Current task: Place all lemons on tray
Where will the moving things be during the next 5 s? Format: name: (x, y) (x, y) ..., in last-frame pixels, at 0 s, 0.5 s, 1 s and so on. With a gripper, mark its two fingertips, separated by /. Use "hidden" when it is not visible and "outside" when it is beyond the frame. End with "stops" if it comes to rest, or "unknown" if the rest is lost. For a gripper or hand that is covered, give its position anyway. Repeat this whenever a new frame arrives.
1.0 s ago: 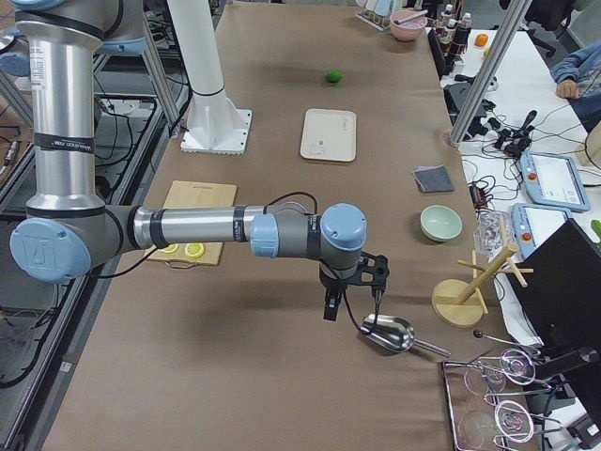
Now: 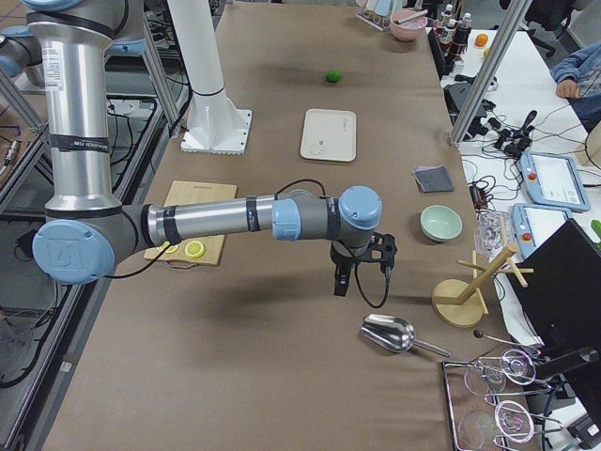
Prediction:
yellow lemon: hidden hidden (342, 216) (342, 216) (342, 216) (342, 216) (347, 198) (353, 174) (356, 157) hidden hidden
green lemon: (333, 76) (333, 76) (333, 76) (333, 76) (333, 76) (333, 76) (333, 76) (333, 76) (334, 78) (337, 83) (336, 93)
right gripper (near arm): (339, 296)/(341, 288) (348, 253)/(349, 246) (355, 222)/(356, 216) (356, 218)/(357, 211) (352, 220)/(352, 211) (347, 222)/(346, 211) (352, 205)/(349, 194) (359, 182)/(353, 171) (359, 162)/(352, 152) (348, 155)/(341, 145) (342, 150)/(335, 140)
left gripper (far arm): outside outside (350, 19)/(350, 15) (349, 40)/(350, 35) (342, 56)/(343, 51) (336, 73)/(337, 67) (333, 78)/(335, 72) (332, 80)/(334, 73) (332, 81)/(335, 75) (334, 86)/(337, 79) (333, 96)/(336, 89)

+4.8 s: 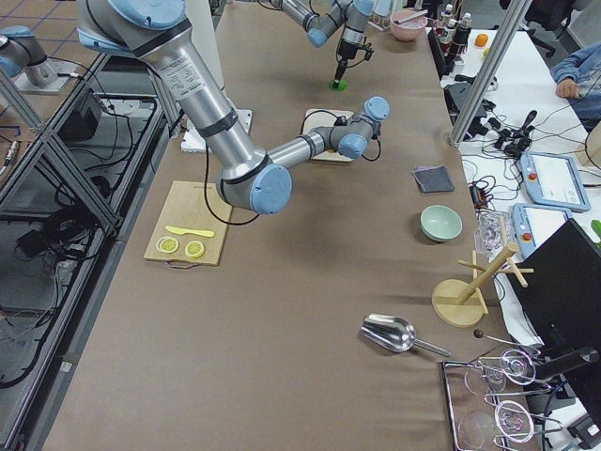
green lemon: (338, 86) (333, 103) (329, 116) (326, 118) stops
right gripper (near arm): (342, 150)/(335, 140) (341, 150)/(335, 139) (344, 151)/(339, 140) (352, 152)/(349, 142) (355, 179)/(353, 170) (352, 239)/(350, 232) (348, 271)/(347, 264) (344, 294)/(345, 287) (339, 302)/(341, 295) (335, 302)/(337, 294) (333, 302)/(335, 295)
left gripper (far arm): (335, 88)/(338, 82) (330, 106)/(333, 99) (330, 109)/(334, 102) (343, 86)/(346, 79) (350, 72)/(352, 66) outside outside outside outside outside outside

